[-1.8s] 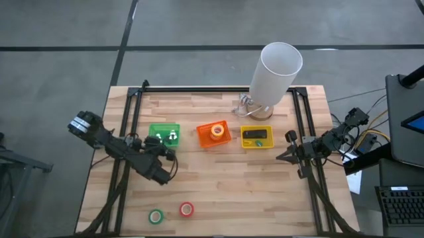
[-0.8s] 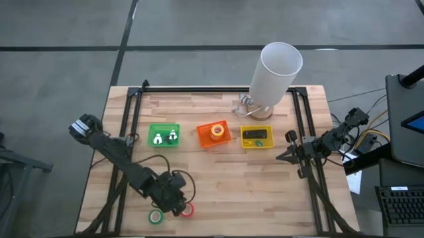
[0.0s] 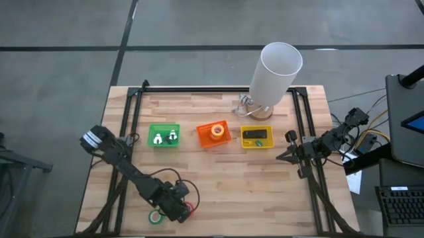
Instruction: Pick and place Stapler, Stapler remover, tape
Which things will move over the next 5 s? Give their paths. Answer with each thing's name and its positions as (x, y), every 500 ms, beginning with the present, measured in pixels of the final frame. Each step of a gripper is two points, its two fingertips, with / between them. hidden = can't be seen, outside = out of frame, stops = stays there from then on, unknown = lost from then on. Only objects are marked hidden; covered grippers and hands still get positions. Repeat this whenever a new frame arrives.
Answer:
red tape roll: (187, 210) (187, 209) (196, 183) (206, 157) (206, 144) (206, 140) stops
robot's left gripper: (182, 202)/(186, 209) (184, 201)/(187, 206) (193, 189)/(194, 191) (202, 153)/(203, 155) (202, 130)/(204, 131) (202, 131)/(204, 133) (202, 134)/(204, 135) (202, 134)/(204, 135) (201, 133)/(205, 136) (203, 135)/(208, 140) (203, 169)/(207, 176)

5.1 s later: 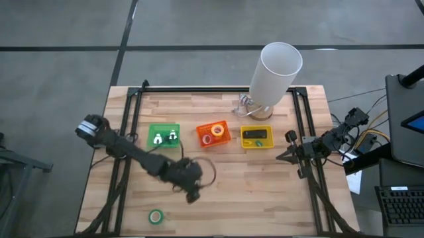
green tape roll: (156, 217) hidden hidden (156, 217) (158, 214) (168, 205) (178, 193) (192, 168) (201, 140) (205, 134) (206, 137)
robot's left gripper: (201, 179)/(203, 186) (173, 208)/(175, 216) (157, 211)/(159, 219) (153, 207)/(156, 214) (154, 207)/(157, 213) (161, 201)/(164, 206) (174, 191)/(174, 192) (188, 165)/(189, 166) (196, 138)/(197, 139) (199, 131)/(201, 132) (201, 134)/(203, 135)

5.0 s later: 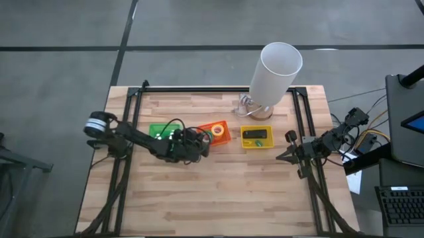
robot's left gripper: (201, 134)/(203, 135) (203, 133)/(208, 137) (210, 151)/(211, 151) (207, 157)/(207, 158) (200, 160)/(200, 162) (184, 158)/(184, 160) (178, 155)/(177, 156) (171, 152)/(171, 153) (167, 151)/(167, 152) (164, 151)/(164, 152) (168, 146)/(168, 147)
robot's right gripper: (276, 159)/(276, 159) (276, 159)/(276, 159) (276, 159)/(276, 159) (276, 159)/(276, 159) (276, 159)/(275, 159) (277, 155)/(276, 155) (276, 153)/(276, 153) (274, 149)/(274, 149) (270, 144)/(270, 144) stops

